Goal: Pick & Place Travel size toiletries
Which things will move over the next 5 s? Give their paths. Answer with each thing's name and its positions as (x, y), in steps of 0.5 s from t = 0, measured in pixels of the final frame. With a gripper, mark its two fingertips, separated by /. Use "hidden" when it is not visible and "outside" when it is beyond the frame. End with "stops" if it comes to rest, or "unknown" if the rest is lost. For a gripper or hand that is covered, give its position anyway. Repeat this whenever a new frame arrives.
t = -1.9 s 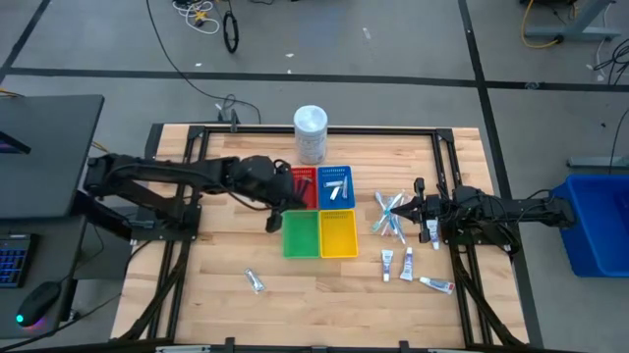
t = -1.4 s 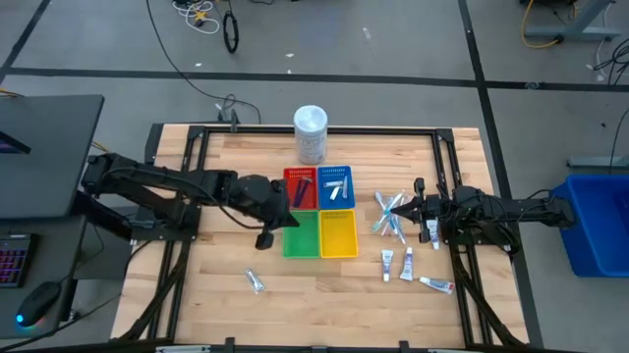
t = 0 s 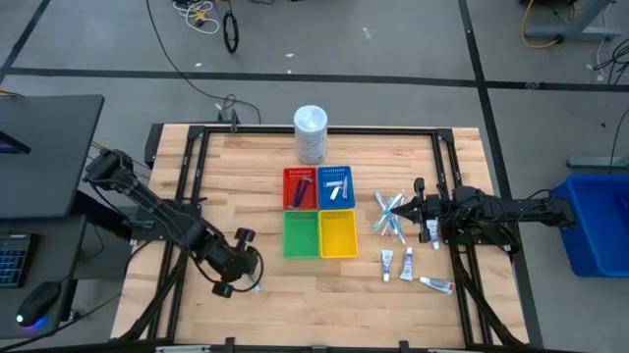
robot's left gripper: (252, 271)/(251, 272) (248, 267)/(241, 281) (245, 270)/(240, 281) (255, 281)/(250, 290) (256, 283)/(251, 291) (249, 281)/(248, 283) (247, 280)/(246, 281) (248, 277)/(245, 281) (254, 270)/(245, 279) stops

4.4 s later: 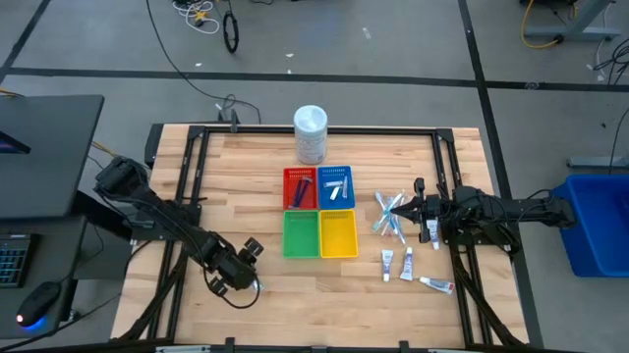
small clear-wrapped toiletry packet: (255, 280) (255, 280) (255, 279) (255, 278) (255, 277) (255, 277) (255, 277) (255, 277) (257, 278) (259, 280) (268, 277)
robot's left gripper: (253, 270)/(245, 279) (251, 269)/(243, 278) (252, 272)/(247, 278) (254, 269)/(250, 275) (254, 269)/(247, 279) (253, 269)/(246, 278) (250, 269)/(245, 276) (249, 271)/(246, 276) (251, 274)/(248, 278) (254, 276)/(252, 280) (261, 277)/(260, 282)

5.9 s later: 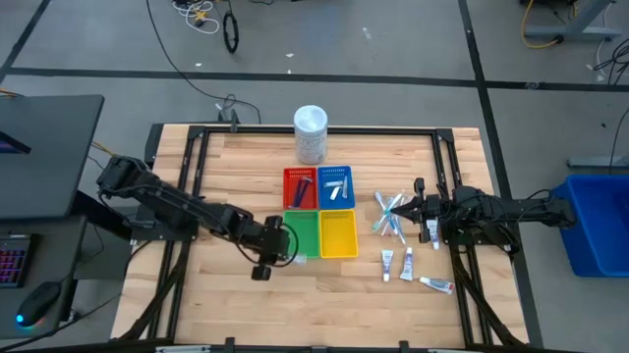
small clear-wrapped toiletry packet: (294, 259) (306, 238) (319, 214) (322, 202) (321, 179) (324, 165) (333, 173) (331, 174) (332, 178) (333, 183) (333, 190)
robot's left gripper: (286, 255)/(285, 260) (295, 241)/(295, 245) (311, 216)/(312, 220) (313, 206)/(314, 210) (315, 175)/(317, 178) (314, 173)/(316, 176) (326, 178)/(328, 181) (323, 181)/(325, 183) (325, 190)/(329, 192) stops

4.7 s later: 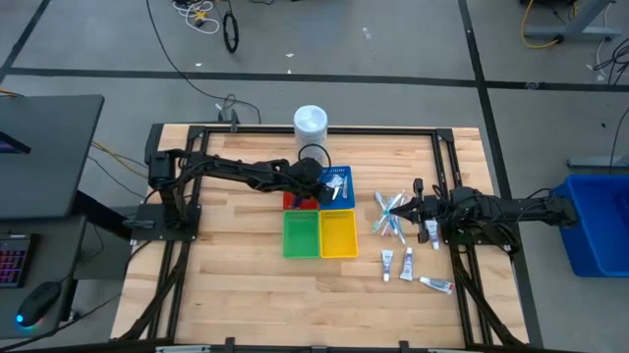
robot's left gripper: (325, 192)/(329, 193) (324, 192)/(331, 196) (329, 205)/(333, 209) (325, 212)/(326, 215) (315, 224)/(315, 227) (305, 219)/(305, 222) (290, 220)/(290, 220) (278, 220)/(278, 220) (289, 217)/(289, 218) (300, 215)/(300, 218) (292, 220)/(292, 223)

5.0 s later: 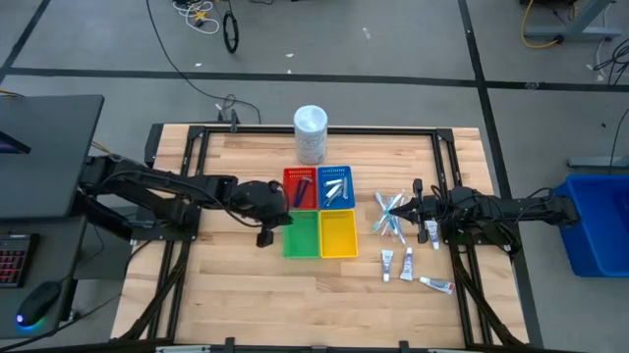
robot's left gripper: (292, 220)/(292, 223) (277, 222)/(277, 223) (268, 221)/(268, 222) (261, 222)/(261, 222) (255, 222)/(255, 223) (251, 222)/(251, 222) (248, 217)/(248, 218) stops

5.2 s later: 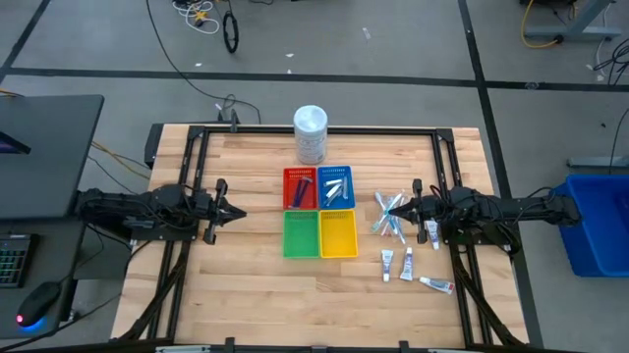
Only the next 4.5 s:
robot's right gripper: (388, 212)/(388, 211) (388, 212)/(388, 211) (390, 206)/(390, 205) (396, 194)/(396, 194) (391, 188)/(391, 187) (376, 194)/(376, 194) (375, 203)/(375, 202) (378, 198)/(378, 197) (373, 204)/(373, 202) (381, 215)/(380, 209)

